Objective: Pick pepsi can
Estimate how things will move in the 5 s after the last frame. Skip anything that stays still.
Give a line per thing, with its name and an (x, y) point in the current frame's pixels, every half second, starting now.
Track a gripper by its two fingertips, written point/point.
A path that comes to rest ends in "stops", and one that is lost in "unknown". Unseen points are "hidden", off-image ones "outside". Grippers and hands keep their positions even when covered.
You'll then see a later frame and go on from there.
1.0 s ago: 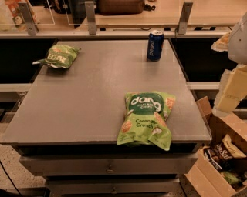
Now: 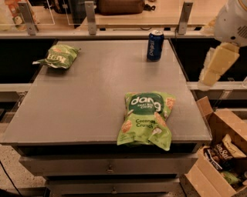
blue Pepsi can: (155, 45) (155, 45) (155, 45) (155, 45) (155, 45) (155, 45) (155, 45) (155, 45) (155, 45) (153, 44) (155, 40)
robot gripper: (202, 87)/(201, 32) (189, 67)/(196, 20) (179, 55)/(188, 14) (173, 53)/(189, 20) (169, 53)/(183, 27) (160, 56)/(173, 31) (153, 58)/(164, 34) (148, 58)/(159, 35) (143, 55)/(154, 35) (145, 47)/(150, 37) (147, 42)/(151, 34)

